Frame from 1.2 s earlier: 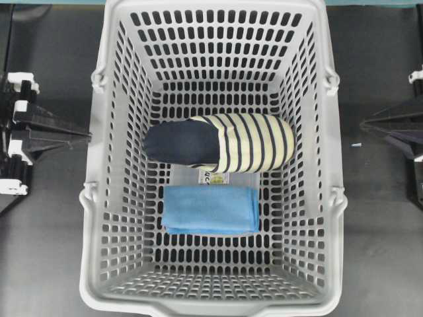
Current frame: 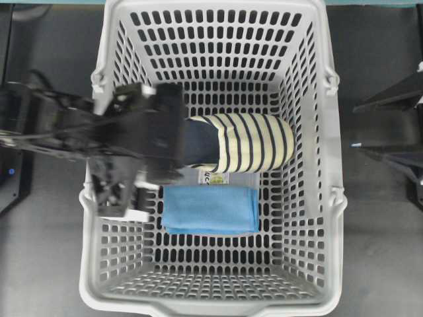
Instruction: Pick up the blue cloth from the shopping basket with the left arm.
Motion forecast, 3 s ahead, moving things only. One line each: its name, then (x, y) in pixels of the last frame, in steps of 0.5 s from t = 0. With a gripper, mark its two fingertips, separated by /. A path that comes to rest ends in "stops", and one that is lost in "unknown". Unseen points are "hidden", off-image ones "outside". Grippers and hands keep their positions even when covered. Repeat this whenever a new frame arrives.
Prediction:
blue cloth: (210, 209) (210, 209) (210, 209) (210, 210) (207, 208) (207, 191) (206, 175)
robot's left gripper: (204, 164)/(201, 182) (239, 179)/(233, 232) (234, 195)/(229, 242) (230, 207)/(228, 229) (239, 209)/(238, 218) (230, 175)/(229, 187) (231, 166)/(230, 178)
robot's right gripper: (380, 153)/(375, 96) (381, 146)/(378, 88) (386, 143)/(382, 84) (386, 142)/(383, 83) (388, 141)/(384, 83) (388, 141)/(384, 83) (398, 139)/(393, 79)

